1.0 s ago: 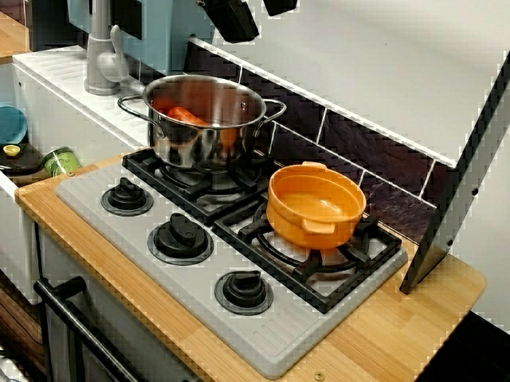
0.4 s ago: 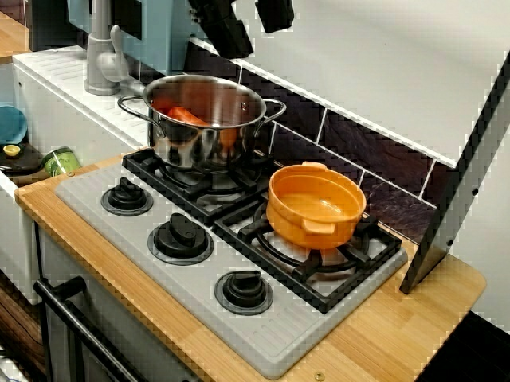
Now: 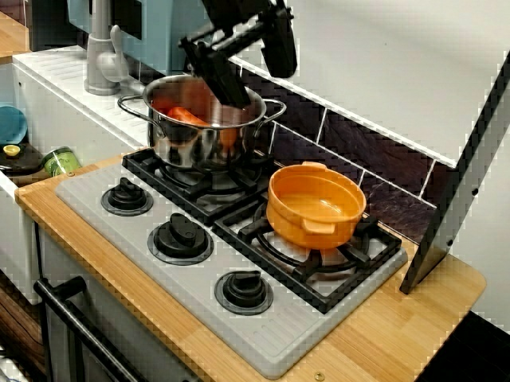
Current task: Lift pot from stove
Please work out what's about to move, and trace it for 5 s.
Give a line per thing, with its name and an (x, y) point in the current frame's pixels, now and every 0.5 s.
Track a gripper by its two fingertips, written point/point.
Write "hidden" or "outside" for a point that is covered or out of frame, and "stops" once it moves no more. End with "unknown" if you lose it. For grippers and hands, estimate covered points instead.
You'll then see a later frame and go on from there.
orange pot: (316, 206) (316, 206) (316, 206) (316, 206) (316, 206) (316, 206) (316, 206) (316, 206) (307, 195) (302, 188) (303, 171)
black robot gripper: (237, 105)/(283, 75) (247, 146)/(302, 122) (245, 159)/(301, 144) (237, 182)/(293, 170) (233, 190)/(289, 177) (235, 206)/(291, 193) (237, 213)/(292, 199) (236, 221)/(290, 205) (248, 219)/(278, 201) (253, 216)/(271, 197) (255, 200)/(273, 181)

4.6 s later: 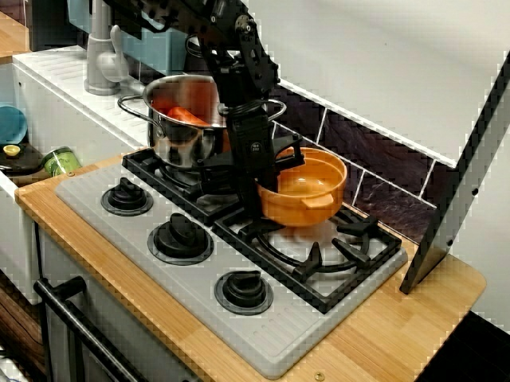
orange pot: (302, 187) (304, 167) (305, 147) (307, 124) (308, 102) (308, 87) (311, 83) (317, 67) (323, 59) (327, 52) (324, 51)
black robot gripper: (253, 216)/(271, 197) (255, 196)/(273, 177) (257, 177)/(275, 157) (259, 154)/(276, 135) (259, 132)/(276, 113) (257, 115)/(275, 96) (261, 111)/(278, 92) (265, 96)/(284, 76) (270, 89)/(289, 68) (273, 84)/(292, 62) (269, 85)/(287, 61)

